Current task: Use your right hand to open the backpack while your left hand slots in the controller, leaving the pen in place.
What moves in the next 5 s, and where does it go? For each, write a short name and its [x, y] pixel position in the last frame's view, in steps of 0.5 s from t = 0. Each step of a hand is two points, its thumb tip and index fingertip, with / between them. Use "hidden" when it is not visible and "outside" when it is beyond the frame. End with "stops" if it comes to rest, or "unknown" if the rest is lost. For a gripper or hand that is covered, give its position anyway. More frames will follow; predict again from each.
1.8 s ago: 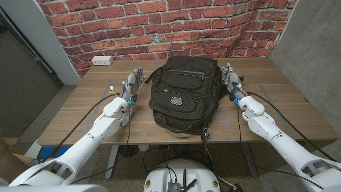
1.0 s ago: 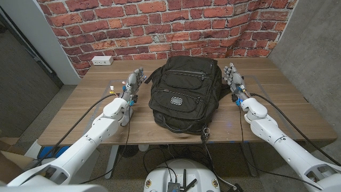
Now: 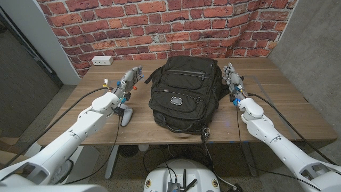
left robot hand: [139, 70]/[141, 66] [137, 71]/[140, 66] [136, 71]/[139, 67] [135, 73]/[139, 68] [133, 76]/[137, 70] [133, 81]/[136, 74] [130, 86]/[136, 77] [128, 90]/[136, 80] [124, 95]/[134, 84] [119, 102]/[132, 88] [116, 106]/[132, 91]

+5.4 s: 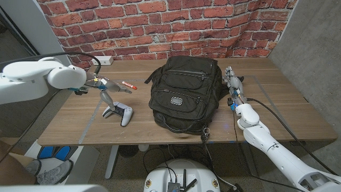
left robot hand: [114, 109]/[132, 92] [113, 111]/[131, 93] [113, 114]/[130, 95] [113, 117]/[129, 98] [114, 119]/[129, 99] [115, 119]/[129, 101] [116, 121]/[129, 103] [116, 120]/[129, 104] [117, 119]/[128, 105] stops

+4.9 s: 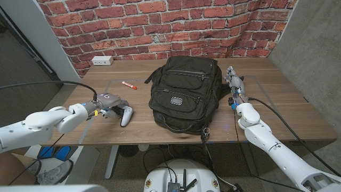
white game controller: [119, 113] [118, 111] [118, 108] [118, 106] [119, 105] [120, 105] [120, 103] [121, 102] [121, 101] stops
left robot hand: [118, 116]/[128, 105] [117, 115]/[128, 104] [118, 113]/[127, 101] [118, 111]/[128, 99] [119, 110]/[128, 98] [120, 110]/[129, 98] [120, 108]/[129, 96] [121, 107]/[130, 95] [121, 105]/[130, 94] stops
right robot hand: [228, 72]/[231, 67] [228, 72]/[230, 66] [228, 72]/[231, 66] [229, 74]/[231, 67] [230, 77]/[232, 68] [229, 79]/[232, 69] [227, 80]/[229, 71] [222, 82]/[225, 73] [217, 85]/[221, 75] [212, 87]/[218, 76] [207, 96]/[214, 82]

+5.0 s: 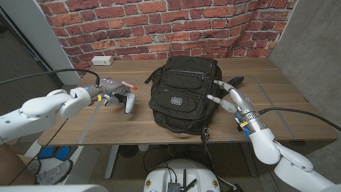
right robot hand: [207, 96]/[214, 82] [203, 106]/[209, 86] [201, 111]/[207, 90] [199, 116]/[204, 93] [198, 121]/[200, 96] [196, 123]/[197, 98] [195, 124]/[193, 100] [195, 123]/[192, 103] [195, 122]/[192, 104] [195, 121]/[192, 105] [194, 119]/[192, 105]

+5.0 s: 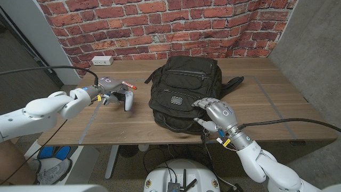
white game controller: [119, 97] [119, 97] [118, 98] [118, 98] [118, 98] [118, 98] [119, 97] [121, 97] [123, 96] [123, 95] [126, 95]
left robot hand: [119, 101]/[128, 90] [119, 102]/[128, 90] [118, 103]/[127, 91] [118, 103]/[126, 90] [118, 103]/[126, 90] [119, 103]/[126, 90] [120, 103]/[128, 89] [122, 102]/[130, 89] [123, 102]/[131, 88] [125, 101]/[132, 87] [128, 101]/[134, 87]
right robot hand: [194, 119]/[192, 105] [193, 116]/[192, 105] [193, 113]/[192, 106] [195, 109]/[194, 105] [198, 105]/[196, 102] [200, 99]/[198, 96] [201, 94]/[200, 91] [204, 89]/[204, 85] [207, 83]/[206, 80] [209, 79]/[209, 76] [210, 75]/[210, 72]

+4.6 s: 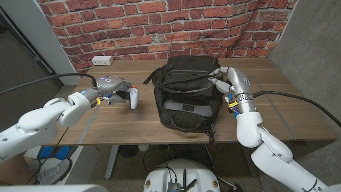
white game controller: [124, 95] [126, 95] [129, 95] [132, 93] [135, 92] [138, 92] [142, 93] [147, 93] [152, 94] [156, 95] [161, 96]
left robot hand: [125, 101]/[132, 87] [128, 101]/[135, 87] [131, 101]/[137, 87] [134, 100]/[140, 85] [136, 98]/[142, 83] [140, 99]/[145, 83] [145, 99]/[149, 83] [149, 100]/[154, 84] [154, 100]/[158, 84] [158, 101]/[162, 84] [162, 102]/[167, 85]
right robot hand: [209, 78]/[209, 75] [210, 74]/[210, 71] [210, 70]/[211, 67] [209, 66]/[211, 62] [209, 62]/[211, 58] [210, 58]/[212, 54] [209, 56]/[212, 52] [209, 54]/[212, 50] [208, 53]/[211, 48] stops

